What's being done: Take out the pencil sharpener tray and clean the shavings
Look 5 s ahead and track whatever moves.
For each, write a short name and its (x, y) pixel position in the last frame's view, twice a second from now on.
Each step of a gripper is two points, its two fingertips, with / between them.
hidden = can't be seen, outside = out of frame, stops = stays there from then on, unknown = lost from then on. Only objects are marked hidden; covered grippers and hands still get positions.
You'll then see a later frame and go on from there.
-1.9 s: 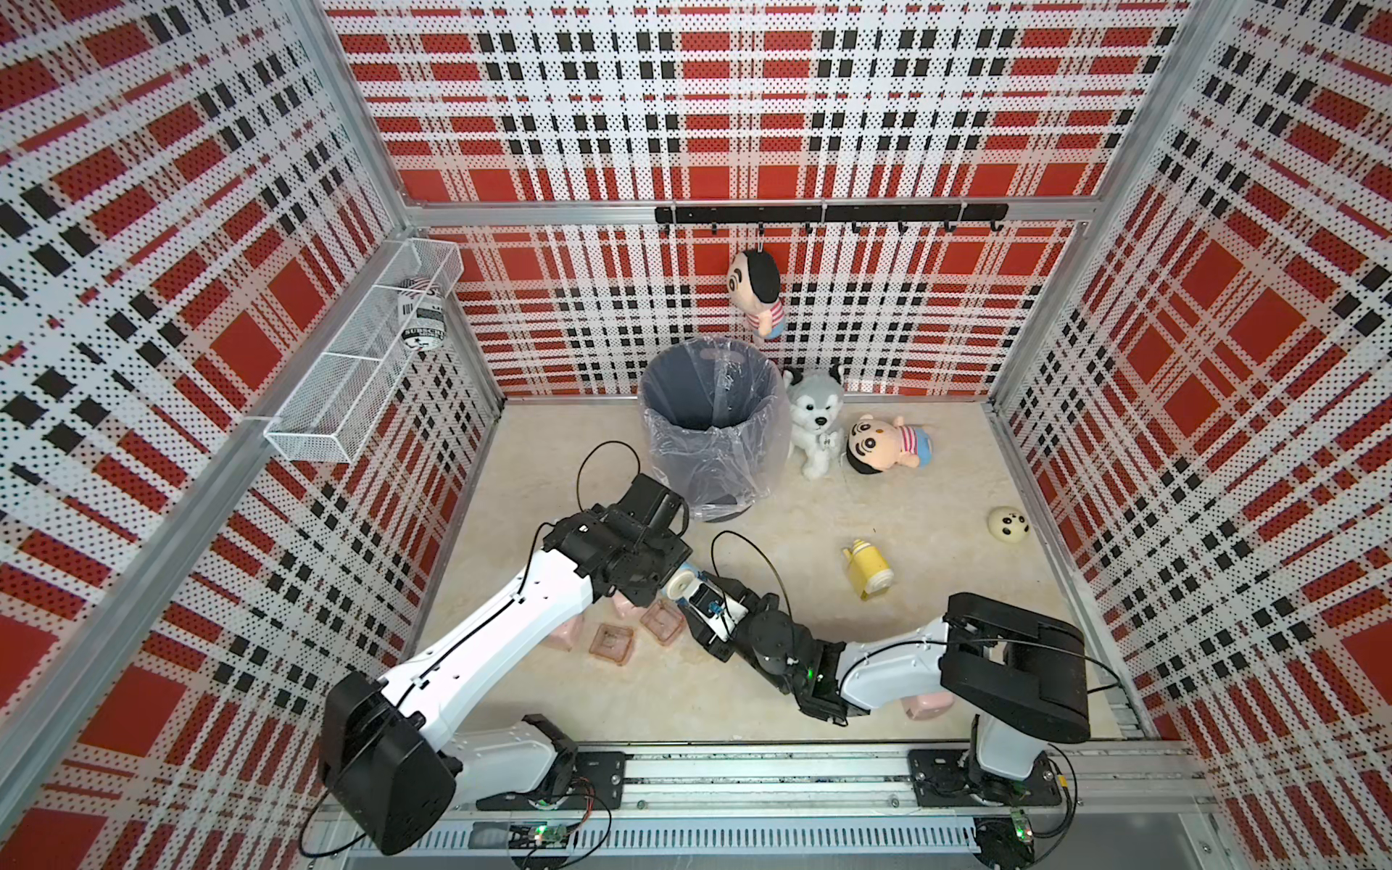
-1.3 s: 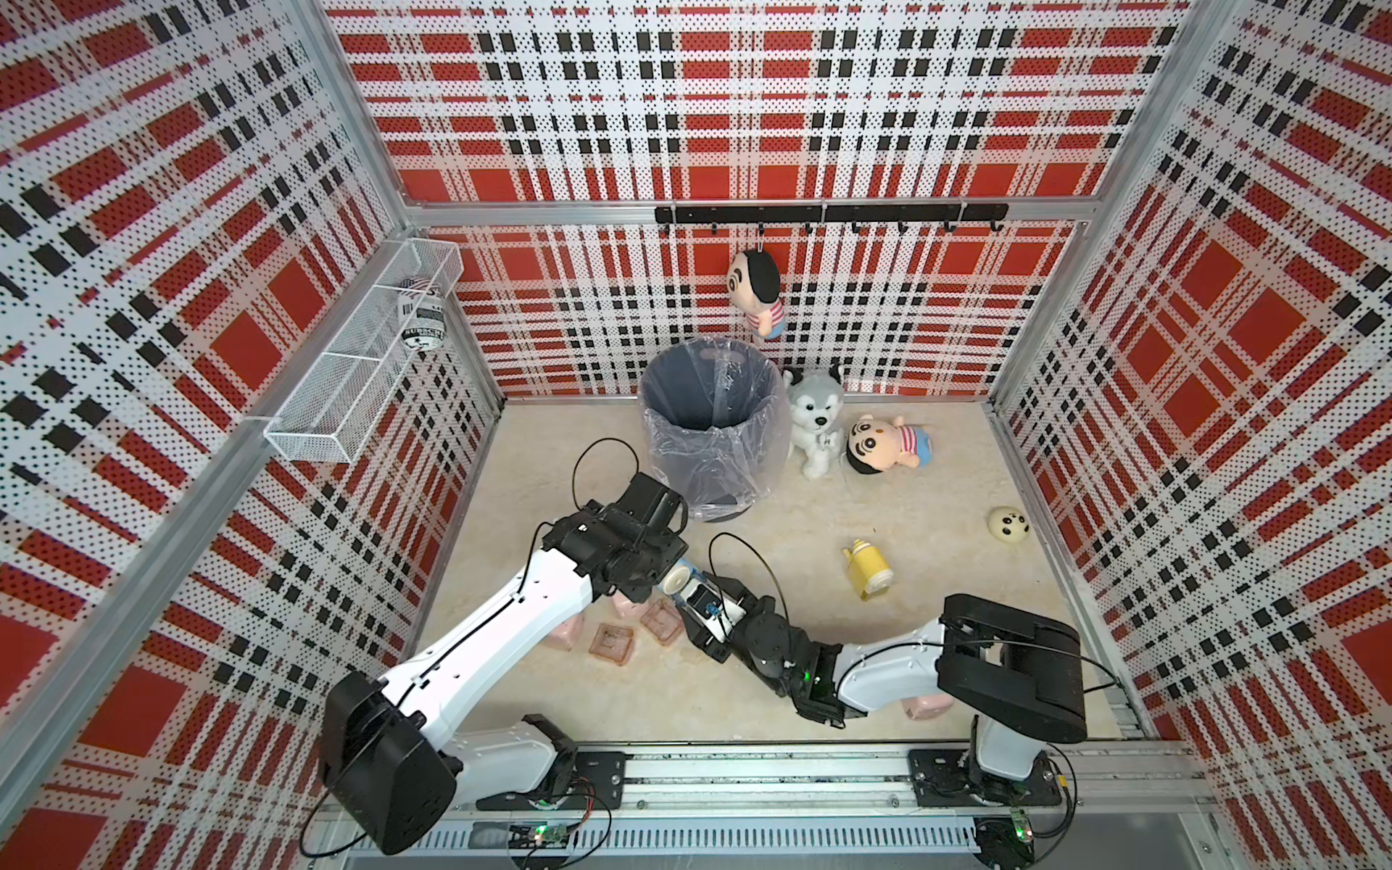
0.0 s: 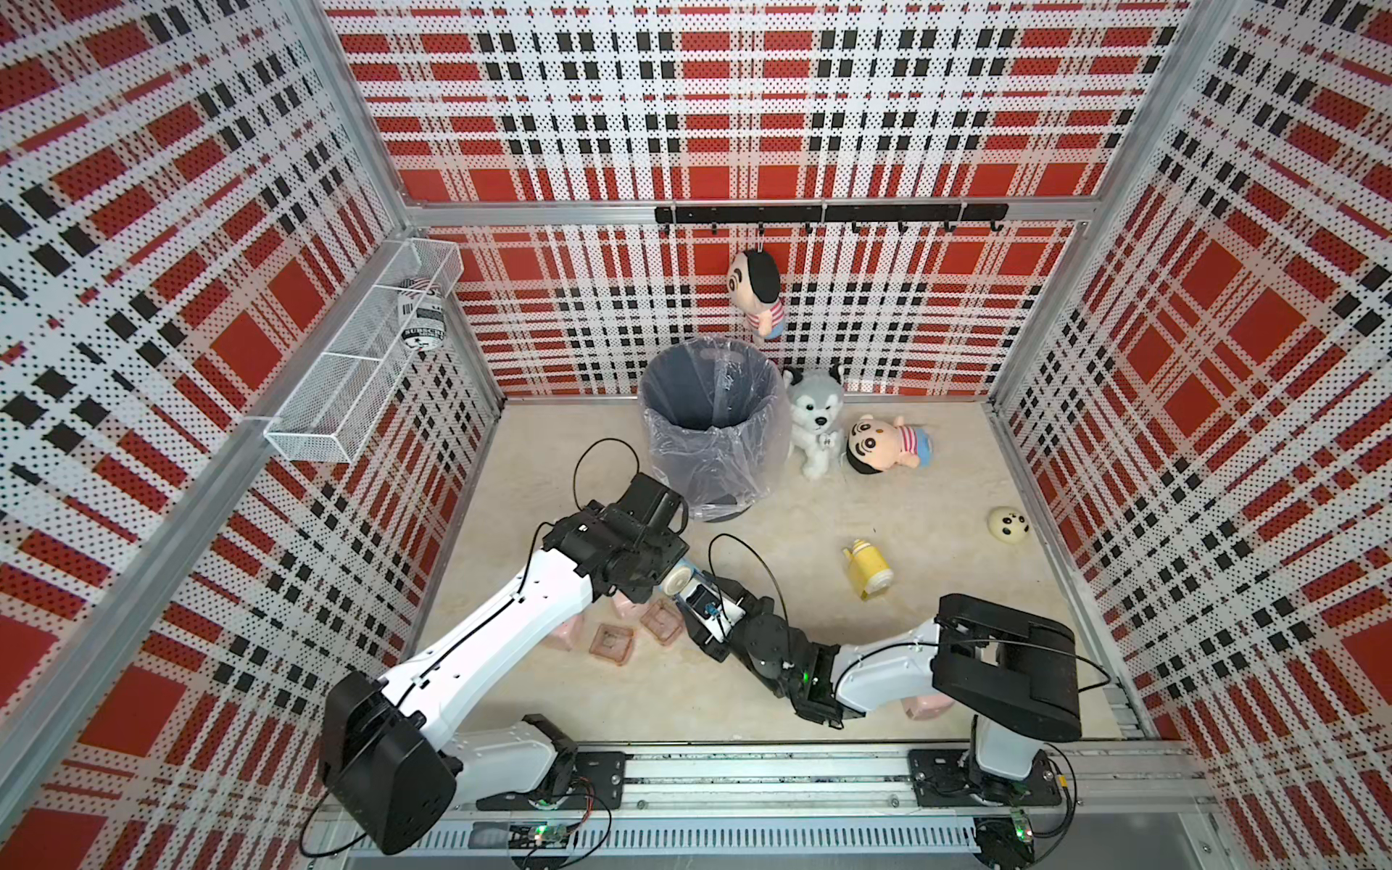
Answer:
blue pencil sharpener: (670, 572) (687, 561) (737, 552) (738, 565) stops
translucent blue shavings tray: (681, 583) (729, 579) (781, 563) (793, 567) (793, 572) (790, 574) (784, 577) (773, 560) (753, 513) (727, 455) (701, 409)
robot's left gripper: (651, 576)/(675, 547) (670, 563)/(694, 534) (725, 557)/(752, 534) (722, 572)/(747, 552) (715, 574)/(740, 555) (717, 578)/(751, 552) (702, 594)/(741, 559) (649, 583)/(692, 540) (603, 539)/(642, 503) (602, 520)/(637, 488) (611, 514)/(644, 485)
robot's right gripper: (680, 604)/(703, 577) (722, 604)/(749, 578) (771, 584)/(803, 566) (789, 587)/(821, 572) (784, 593)/(815, 577) (781, 596)/(812, 580) (776, 597)/(806, 580) (759, 592)/(788, 572) (737, 533)/(768, 518) (708, 455)/(738, 453) (689, 396)/(709, 413)

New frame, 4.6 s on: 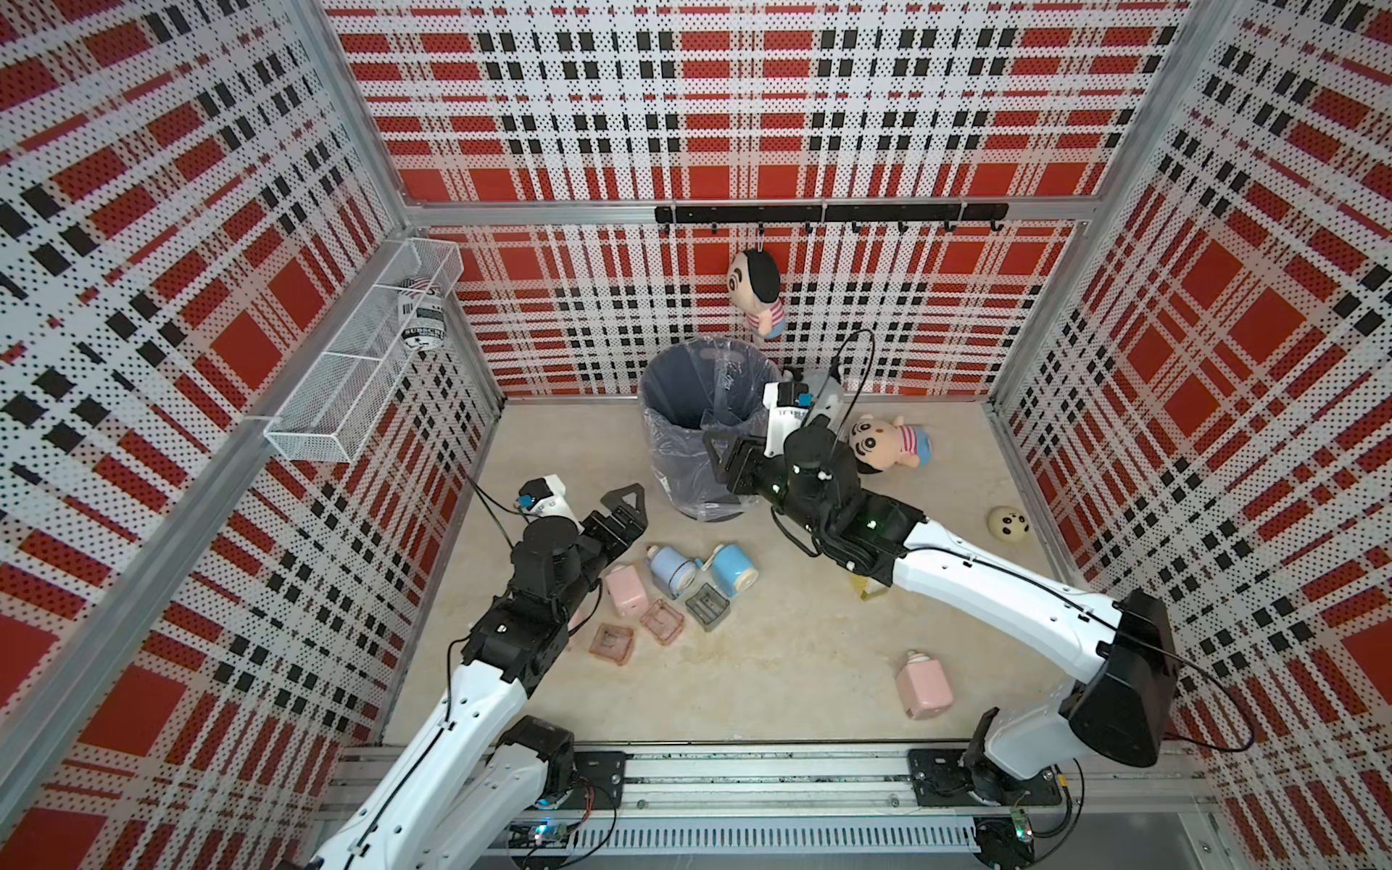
translucent blue shavings tray: (722, 444) (696, 400) (704, 388) (714, 379) stops
robot's left gripper: (605, 519)/(640, 488) (612, 514)/(644, 484) (610, 513)/(643, 484) (611, 513)/(642, 484) (613, 514)/(644, 484) (620, 517)/(652, 487) (622, 517)/(654, 488) (636, 518)/(670, 492) (639, 517)/(676, 492) (631, 514)/(668, 490) (625, 514)/(661, 490)
robot's right gripper: (707, 435)/(735, 438) (686, 394)/(703, 414) (694, 376)/(696, 408) (705, 356)/(695, 390) (708, 370)/(698, 402) (705, 351)/(694, 383) (705, 370)/(696, 402) (707, 360)/(698, 393) (708, 378)/(699, 410) stops

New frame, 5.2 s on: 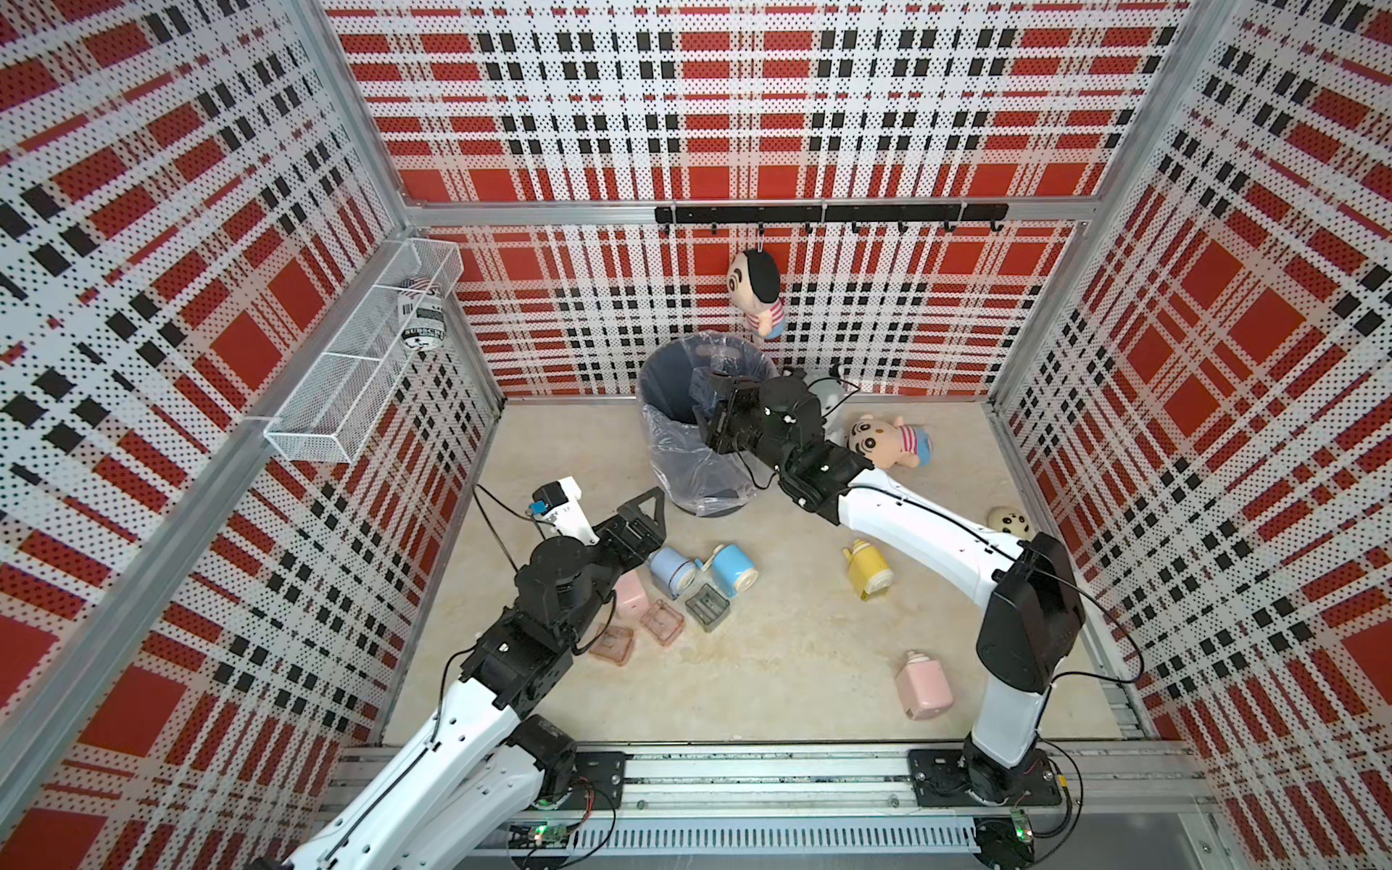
translucent blue shavings tray: (716, 387) (716, 396) (716, 391) (781, 433) (813, 499) (821, 556) (780, 595) (761, 608) stops
robot's left gripper: (624, 515)/(660, 491) (622, 518)/(658, 494) (625, 520)/(661, 497) (644, 528)/(684, 507) (670, 540)/(715, 524) (683, 550)/(731, 535) (682, 550)/(730, 535) (680, 548)/(728, 532) (679, 548)/(727, 532) (687, 544)/(735, 527) (714, 531)/(763, 508)
robot's right gripper: (706, 370)/(698, 403) (706, 379)/(698, 412) (706, 376)/(701, 408) (766, 419)/(777, 441) (817, 512)/(839, 523) (812, 569)/(836, 570) (767, 615)/(792, 602) (756, 628)/(781, 612) (748, 624)/(773, 608) (745, 627)/(782, 604) (790, 568)/(844, 557)

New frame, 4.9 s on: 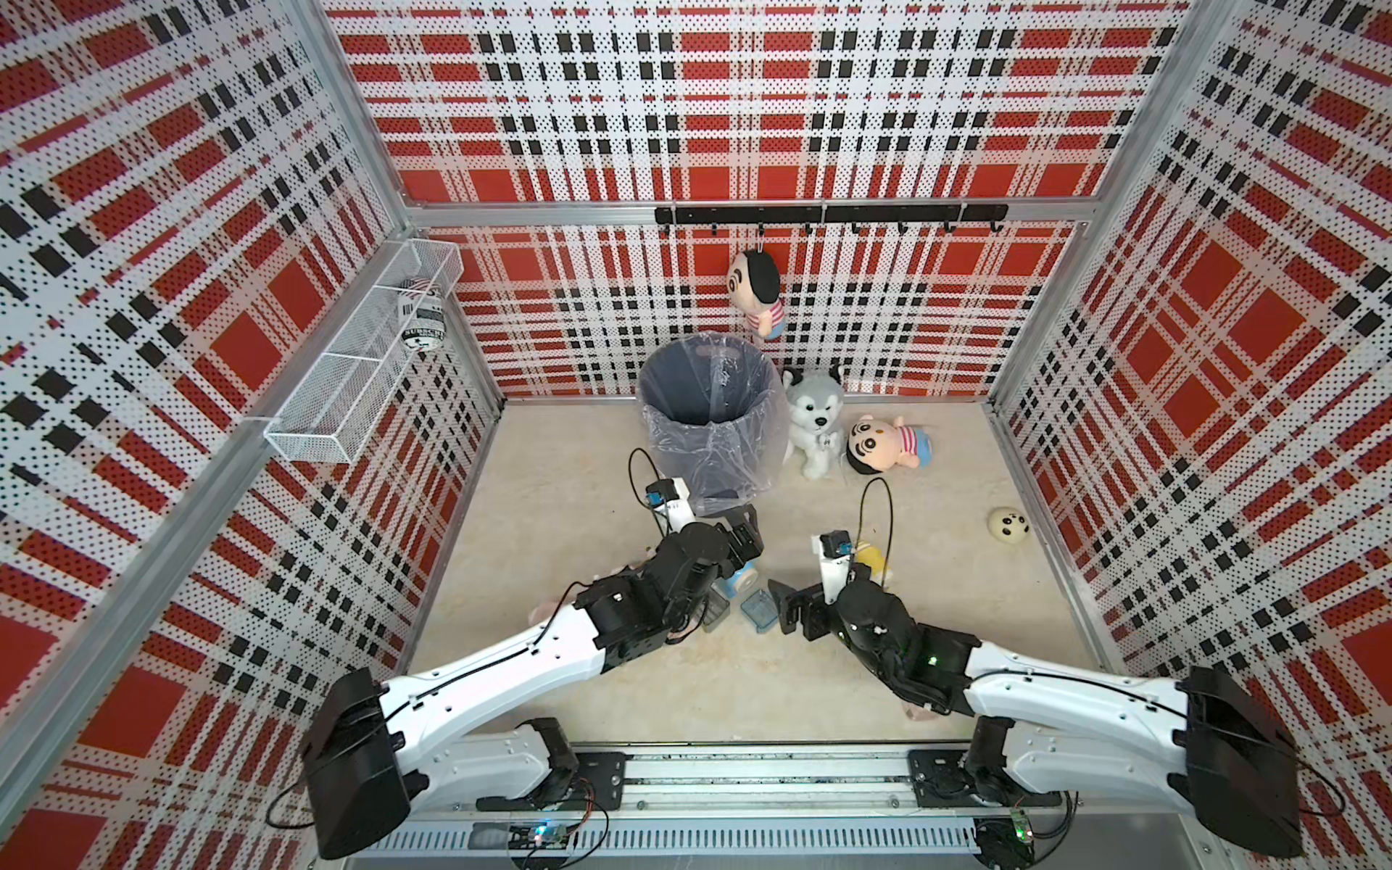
yellow pencil sharpener: (868, 568) (868, 568) (868, 569) (864, 572) (855, 573) (832, 570) (784, 559) (733, 559) (720, 558) (707, 557) (705, 558)
translucent yellow shavings tray: hidden (870, 576) (870, 582) (867, 585) (859, 586) (837, 583) (791, 572) (742, 570) (729, 569) (716, 568) (714, 569)
robot's left gripper: (705, 532)/(754, 510) (776, 540)/(825, 513) (846, 570)/(897, 544) (841, 576)/(882, 556) (845, 571)/(869, 560) (821, 574)/(846, 563) (760, 560)/(785, 543) (718, 555)/(741, 535) (694, 556)/(714, 532) stops
robot's right gripper: (771, 583)/(822, 564) (888, 533)/(944, 552) (939, 535)/(992, 567) (947, 543)/(999, 576) (937, 547)/(988, 578) (906, 550)/(959, 568) (866, 556)/(912, 560) (784, 609)/(830, 573) (744, 613)/(782, 568) (714, 593)/(742, 560) (714, 584)/(736, 561)

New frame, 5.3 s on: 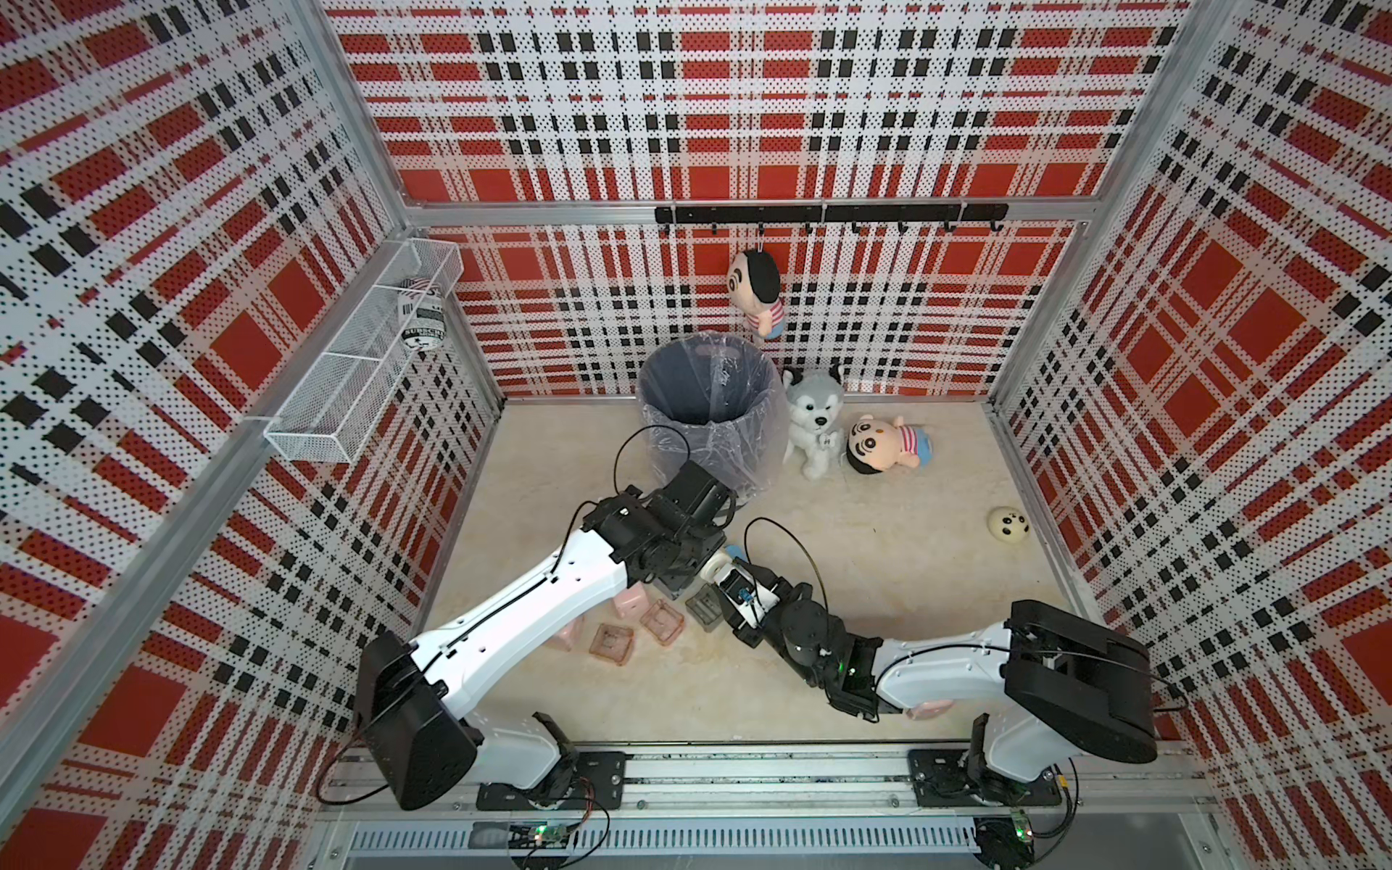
yellow pencil sharpener: (705, 559) (707, 563) (709, 563) (707, 565) (704, 563) (703, 563) (697, 561) (671, 550) (645, 539) (626, 544) hidden
translucent yellow shavings tray: (713, 570) (716, 574) (720, 576) (718, 575) (715, 574) (711, 574) (712, 571) (716, 556) (719, 540) (725, 466) (704, 391)
robot's left gripper: (691, 562)/(711, 537) (692, 565)/(711, 540) (694, 568)/(713, 544) (693, 567)/(713, 543) (688, 563)/(707, 538) (685, 563)/(705, 539) (683, 563)/(703, 539) (665, 552)/(684, 527) (623, 539)/(640, 511) (603, 550)/(620, 522) (595, 557)/(612, 529)
robot's right gripper: (714, 586)/(735, 563) (717, 591)/(738, 568) (719, 597)/(740, 574) (721, 598)/(743, 576) (705, 600)/(740, 564) (707, 592)/(732, 568) (710, 593)/(731, 570) (719, 607)/(740, 583) (721, 578)/(745, 556) (715, 485)/(743, 476) (702, 393)/(721, 403)

